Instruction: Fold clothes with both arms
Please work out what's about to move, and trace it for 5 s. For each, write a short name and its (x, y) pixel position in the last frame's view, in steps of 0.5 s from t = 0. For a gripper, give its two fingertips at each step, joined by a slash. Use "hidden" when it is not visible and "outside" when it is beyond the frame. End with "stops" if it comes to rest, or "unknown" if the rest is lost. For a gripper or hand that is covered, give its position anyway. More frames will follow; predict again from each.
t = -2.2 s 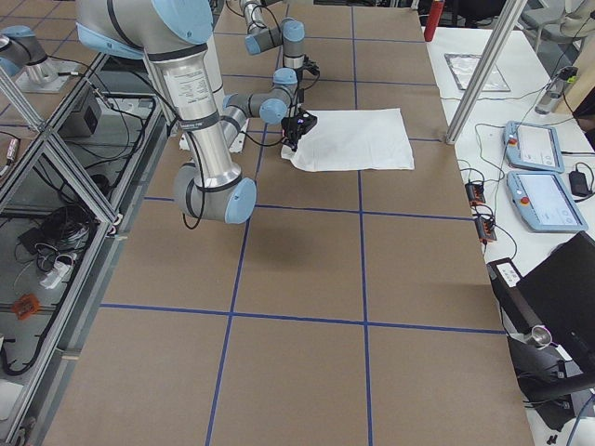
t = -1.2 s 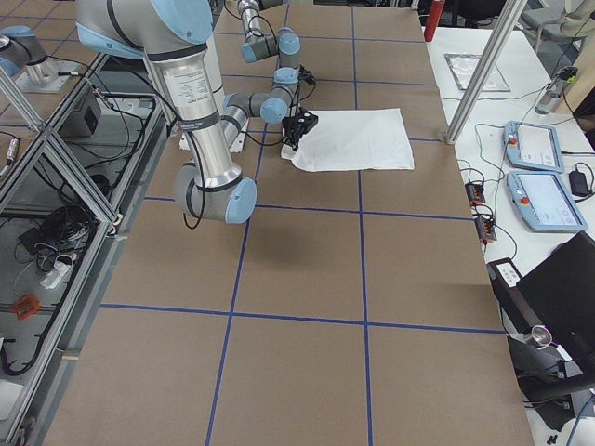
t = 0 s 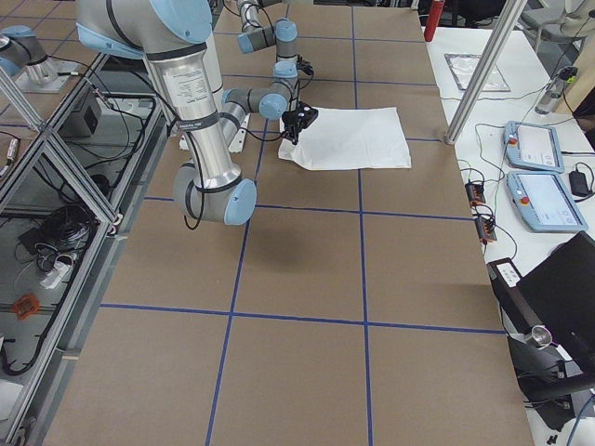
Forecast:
white cloth: (348, 138) (329, 135) (311, 132) (309, 130) (319, 130) (329, 129) (332, 129) (334, 128) stops
robot's left gripper: (289, 111)/(289, 111) (273, 99)/(274, 100) (258, 89)/(258, 90) (269, 84)/(269, 84) (298, 74)/(299, 74) (320, 75)/(320, 75) (337, 78)/(338, 79) (345, 80)/(345, 81) (350, 79)/(352, 81) (359, 70)/(368, 77) (363, 59)/(370, 68)
robot's right gripper: (296, 145)/(295, 145) (277, 133)/(277, 133) (259, 126)/(259, 126) (275, 118)/(275, 118) (301, 114)/(301, 114) (322, 111)/(322, 111) (335, 117)/(335, 117) (347, 117)/(347, 117) (353, 117)/(353, 118) (360, 110)/(354, 123) (350, 104)/(343, 120)

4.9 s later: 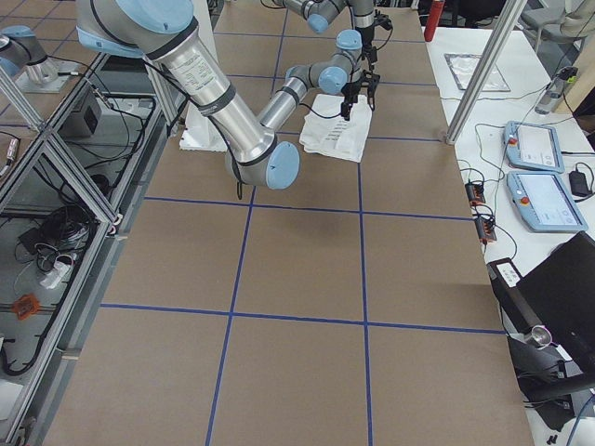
robot's left gripper: (362, 62)/(371, 71) (364, 52)/(369, 62) (363, 51)/(369, 61) (363, 50)/(368, 60) (363, 50)/(368, 59) (363, 50)/(368, 60) (363, 50)/(369, 59) (364, 50)/(370, 59) (365, 49)/(371, 59) (365, 49)/(371, 59) (367, 43)/(372, 52)
robot's right gripper: (354, 104)/(347, 120) (334, 105)/(332, 120) (317, 105)/(323, 117) (309, 108)/(316, 117) (308, 113)/(314, 120) (312, 117)/(312, 117) (331, 116)/(331, 116) (354, 129)/(354, 129) (365, 139)/(365, 139) (369, 138)/(374, 145) (383, 144)/(393, 157)

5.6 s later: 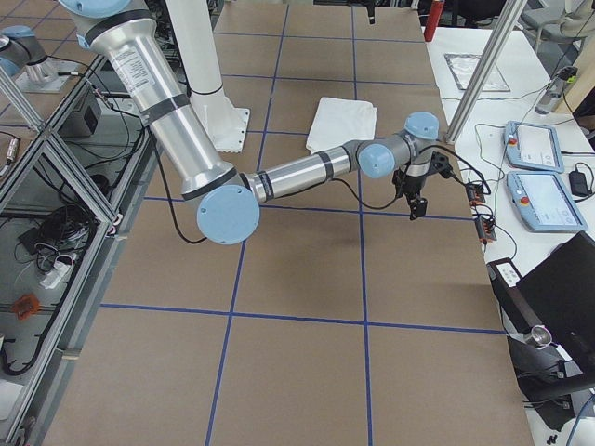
robot's left gripper: (371, 15)/(371, 25) outside/(355, 4) outside outside outside outside outside outside outside/(331, 2) stops
robot's right gripper: (399, 199)/(413, 219) (377, 250)/(392, 277) (350, 270)/(361, 299) (338, 280)/(345, 311) (334, 276)/(335, 307) stops

